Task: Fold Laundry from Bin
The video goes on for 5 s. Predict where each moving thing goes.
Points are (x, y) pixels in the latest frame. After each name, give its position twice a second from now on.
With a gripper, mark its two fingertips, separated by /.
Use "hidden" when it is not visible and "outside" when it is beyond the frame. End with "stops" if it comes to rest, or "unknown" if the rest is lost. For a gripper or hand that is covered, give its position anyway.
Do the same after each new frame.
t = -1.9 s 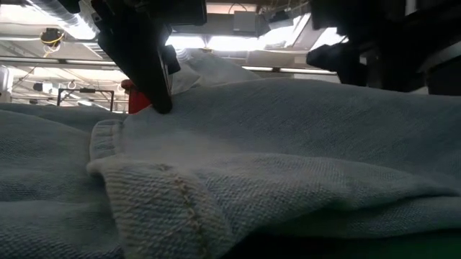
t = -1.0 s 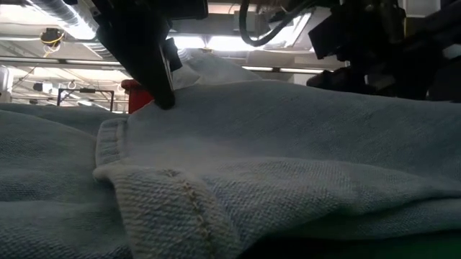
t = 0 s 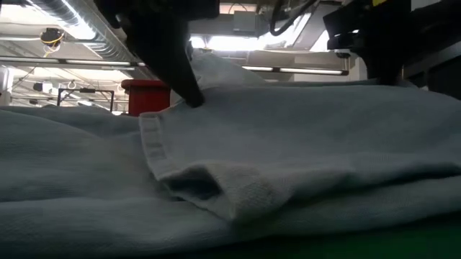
left gripper: (195, 106)/(201, 103) (208, 107)/(213, 104) (214, 111)/(218, 108) (217, 109)/(218, 106) (234, 87)/(215, 84) (250, 66)/(211, 62) (266, 49)/(262, 38) (272, 48)/(277, 36) (292, 79)/(299, 69) (303, 123)/(306, 119) (303, 124)/(307, 120)
right gripper: (384, 95)/(391, 94) (371, 105)/(378, 104) (370, 118)/(377, 115) (367, 114)/(377, 111) (366, 91)/(382, 82) (365, 68)/(388, 53) outside outside outside outside outside

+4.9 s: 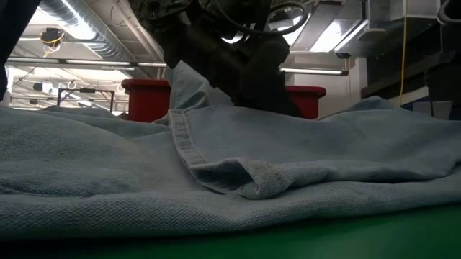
left gripper: (303, 124)/(307, 120) (304, 124)/(307, 120) (305, 124)/(309, 121) (307, 122)/(310, 118) (316, 100)/(324, 91) (307, 109)/(314, 99) (298, 117)/(304, 107) (279, 147)/(286, 141) (259, 172)/(268, 169) (250, 179)/(260, 176) (252, 182)/(263, 178)
right gripper: outside outside outside outside outside outside (398, 81)/(436, 78) (400, 96)/(432, 99) (400, 111)/(419, 115) (386, 122)/(392, 119) (376, 125)/(383, 123)

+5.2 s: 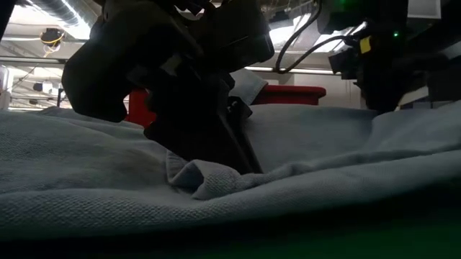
left gripper: (253, 182)/(264, 178) (247, 182)/(258, 178) (246, 182)/(257, 178) (246, 181)/(257, 178) (245, 181)/(256, 178) (245, 181)/(256, 178) (239, 180)/(250, 177) (260, 146)/(269, 141) (309, 81)/(320, 70) (338, 60)/(351, 47) (345, 79)/(355, 67)
right gripper: (377, 124)/(384, 122) (384, 110)/(401, 119) (392, 111)/(406, 116) (401, 113)/(410, 112) (387, 117)/(394, 115) (365, 122)/(372, 120) (369, 117)/(378, 115) (374, 98)/(386, 93) outside outside outside

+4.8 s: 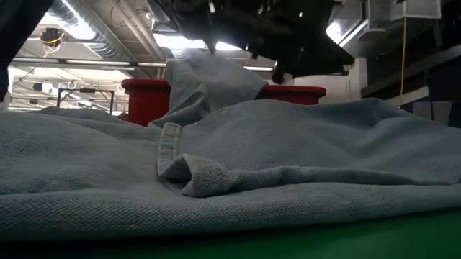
left gripper: (344, 74)/(353, 61) (347, 90)/(359, 80) (353, 97)/(365, 88) (375, 103)/(387, 94) (356, 129)/(363, 125) (354, 127)/(360, 123) (384, 119)/(392, 112) (407, 124)/(417, 116) (388, 166)/(394, 161) (383, 178)/(389, 176) (372, 169)/(377, 166)
right gripper: outside outside outside outside outside outside outside (405, 105)/(413, 101) (384, 124)/(391, 123) (376, 134)/(383, 132) outside

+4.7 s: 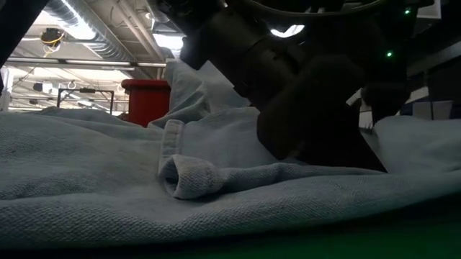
left gripper: (385, 178)/(390, 176) (364, 163)/(369, 160) (343, 148)/(348, 145) (313, 147)/(319, 145) (318, 142)/(323, 140) (300, 79)/(306, 76) (256, 62)/(262, 59) (212, 44)/(218, 41) (177, 34)/(183, 30) (177, 50)/(183, 47) (177, 67)/(182, 64)

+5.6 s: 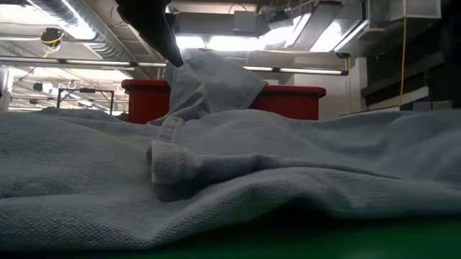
light blue jeans: (229, 172) (240, 161) (247, 150) (251, 144) (235, 140) (217, 136) (174, 133) (133, 130) (133, 132) (133, 140) (133, 153)
left gripper: (177, 67)/(182, 64) (191, 42)/(196, 38) outside outside outside outside outside (214, 9)/(219, 7) (209, 13)/(213, 11) (206, 13)/(211, 12) (209, 7)/(212, 6)

